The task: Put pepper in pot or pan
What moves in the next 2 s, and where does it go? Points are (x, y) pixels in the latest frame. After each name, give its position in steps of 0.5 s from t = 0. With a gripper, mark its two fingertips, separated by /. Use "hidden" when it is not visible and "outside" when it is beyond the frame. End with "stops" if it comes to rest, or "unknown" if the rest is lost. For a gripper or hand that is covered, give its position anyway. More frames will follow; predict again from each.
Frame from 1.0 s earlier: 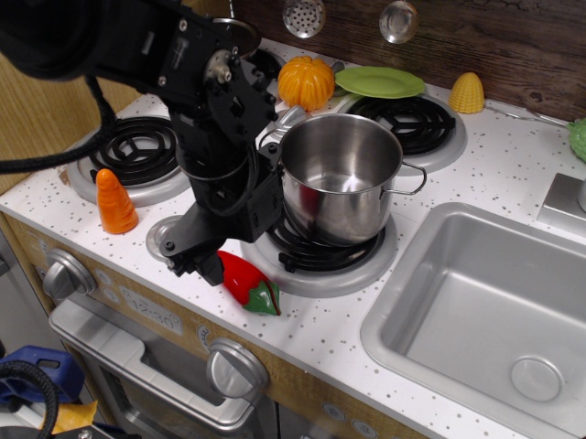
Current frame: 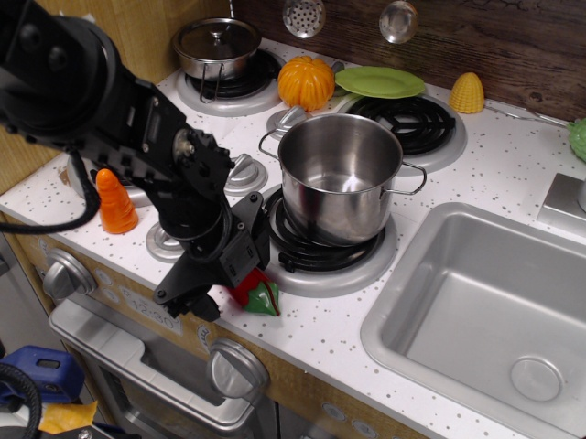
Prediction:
red toy pepper with green stem: (246, 283) (241, 279) (251, 261) (284, 222) (317, 183)
black robot gripper: (212, 316)/(262, 263) (214, 303)/(248, 261) (226, 274)/(251, 241) (254, 224)/(279, 195) (282, 174)/(307, 149)

